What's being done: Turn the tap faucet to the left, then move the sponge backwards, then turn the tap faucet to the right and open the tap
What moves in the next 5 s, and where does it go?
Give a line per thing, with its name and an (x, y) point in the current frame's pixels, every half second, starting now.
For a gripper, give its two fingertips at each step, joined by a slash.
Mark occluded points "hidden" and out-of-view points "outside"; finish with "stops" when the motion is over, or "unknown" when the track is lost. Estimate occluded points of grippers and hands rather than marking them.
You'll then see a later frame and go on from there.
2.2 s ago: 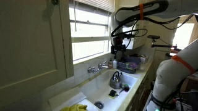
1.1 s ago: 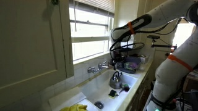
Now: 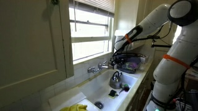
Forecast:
gripper: (120, 68)/(114, 69) (120, 68)/(113, 69) (118, 70)/(111, 70) (117, 76)/(111, 76) (117, 79)/(110, 80) (117, 79)/(110, 80) (116, 75)/(111, 77) (113, 67)/(109, 70) (110, 66)/(107, 69) (108, 70)/(104, 73) (106, 71)/(101, 73)

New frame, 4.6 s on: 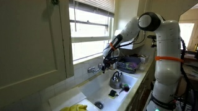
chrome faucet spout: (102, 68) (100, 69) (98, 70) stops
gripper: (107, 71)/(104, 73) (105, 71)/(100, 73) (100, 72)/(94, 72) (99, 74)/(93, 74) (108, 79)/(102, 81) (113, 82)/(108, 84) (114, 87)/(110, 90) (114, 91)/(109, 94) (113, 93)/(108, 95) (106, 93)/(106, 93) (104, 93)/(103, 93)

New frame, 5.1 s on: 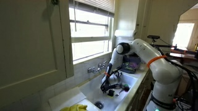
yellow and dark green sponge: (111, 93) (112, 94) (113, 94) (113, 94) (113, 94) (112, 93) (110, 93) (108, 92) (107, 92) stops
gripper: (105, 93)/(103, 93) (110, 91)/(105, 93) (112, 90)/(106, 91) (114, 92)/(108, 93) (113, 93)/(109, 94) (110, 93)/(109, 93) (108, 92)/(108, 92) (106, 90)/(106, 90) (104, 90)/(104, 90) (105, 89)/(103, 89) (108, 89)/(103, 89)

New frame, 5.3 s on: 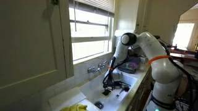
chrome faucet spout: (98, 70) (98, 70) (98, 70) (98, 70) (98, 70) (98, 70) (98, 70) (98, 70) (99, 70) (100, 69) (102, 68)
gripper: (111, 90)/(105, 90) (115, 87)/(109, 88) (116, 80)/(109, 80) (116, 71)/(110, 71) (113, 65)/(107, 65) (108, 65)/(101, 65) (102, 69)/(96, 69) (103, 71)/(97, 71) (105, 71)/(99, 71) (109, 70)/(103, 71) (111, 70)/(105, 71)

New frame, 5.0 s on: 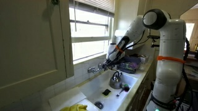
gripper: (111, 70)/(105, 71) (112, 70)/(105, 71) (113, 70)/(107, 71) (115, 72)/(109, 73) (117, 69)/(111, 69) (113, 65)/(107, 64) (106, 62)/(99, 60) (103, 63)/(97, 62) (102, 64)/(95, 63) (100, 66)/(93, 65) (97, 68)/(90, 67)

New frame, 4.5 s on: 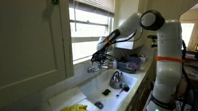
gripper: (100, 66)/(93, 65) (97, 68)/(90, 67) (95, 70)/(88, 68) (95, 69)/(88, 67) (96, 70)/(89, 69) (96, 70)/(89, 69) (97, 69)/(90, 68) (97, 69)/(90, 67) (95, 70)/(90, 69) stops

